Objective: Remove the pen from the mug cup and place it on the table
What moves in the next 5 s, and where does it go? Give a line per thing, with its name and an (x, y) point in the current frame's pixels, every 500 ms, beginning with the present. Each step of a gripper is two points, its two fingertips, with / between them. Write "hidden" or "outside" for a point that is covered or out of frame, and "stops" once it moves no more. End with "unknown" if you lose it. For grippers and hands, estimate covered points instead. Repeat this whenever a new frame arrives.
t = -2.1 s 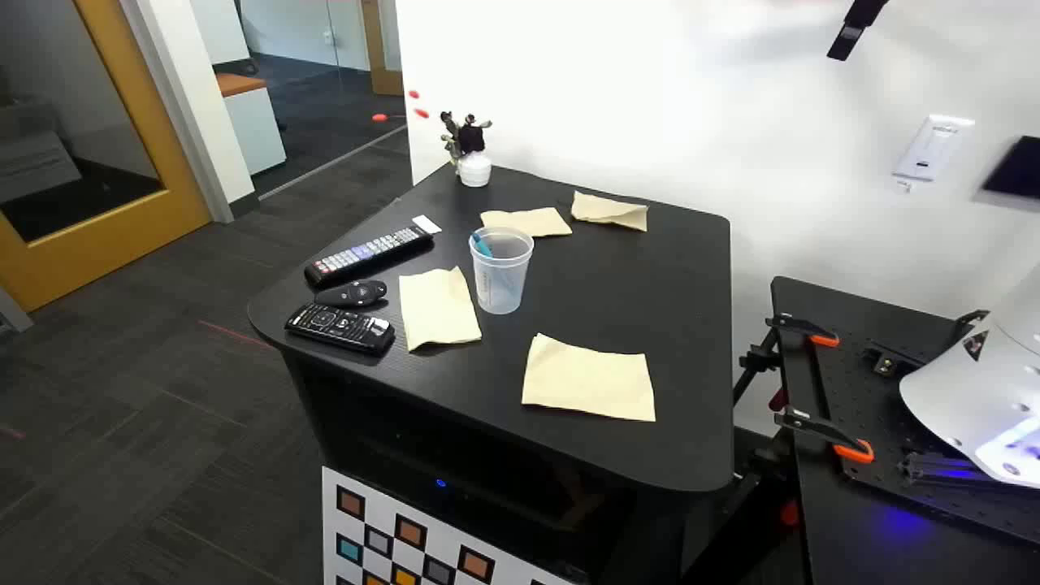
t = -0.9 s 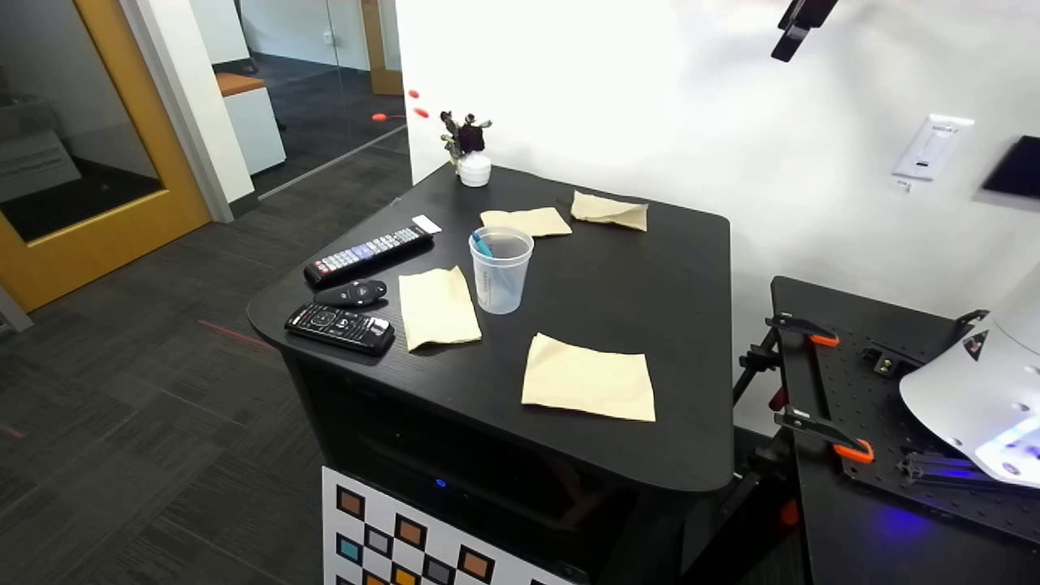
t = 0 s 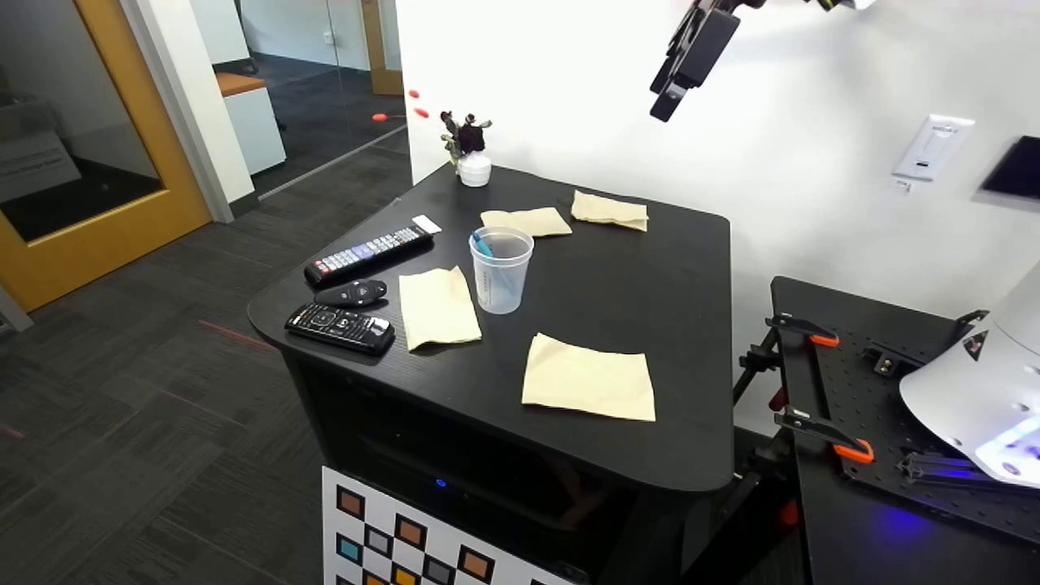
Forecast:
gripper: (654, 92)/(657, 115) (601, 128)/(597, 157) (562, 156)/(550, 185) (541, 182)/(525, 213) (521, 205)/(508, 230) (513, 227)/(502, 249) (510, 231)/(499, 252) (503, 221)/(491, 239) (500, 220)/(488, 237) (502, 232)/(491, 249) (499, 241)/(489, 255)

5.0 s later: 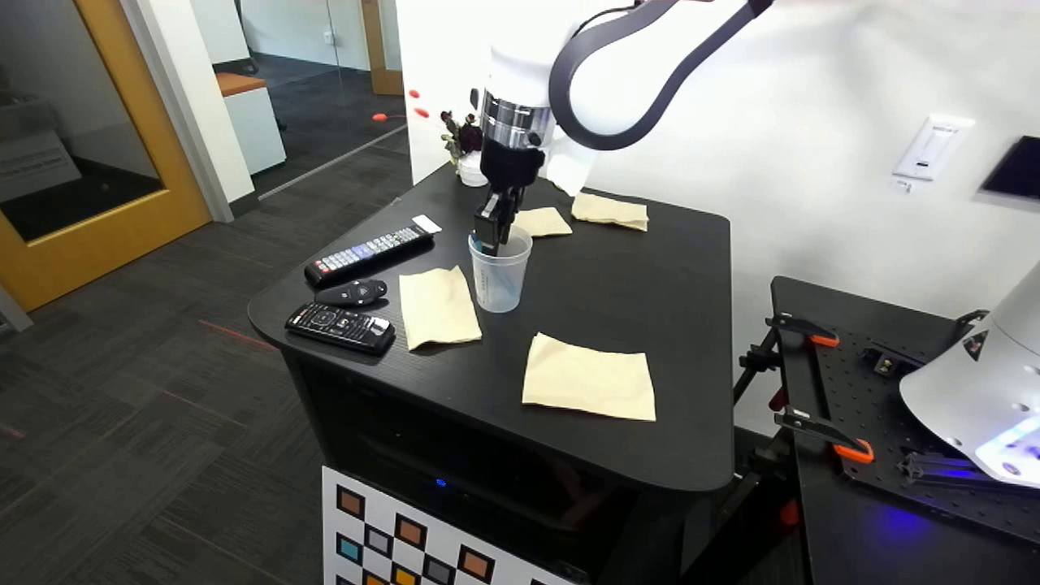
blue pen: (494, 265) (496, 268) (496, 259) (496, 246) (504, 176) (549, 141) (591, 178) (611, 231) (629, 270) (632, 301) (619, 320)
gripper: (499, 241)/(489, 255) (491, 243)/(481, 257) (485, 250)/(482, 254) (481, 220)/(478, 224) (488, 141)/(484, 144) (540, 93)/(536, 95) (583, 148)/(580, 150) (593, 210)/(590, 213) (607, 258)/(605, 261) (621, 269)/(616, 276) (625, 255)/(611, 276)

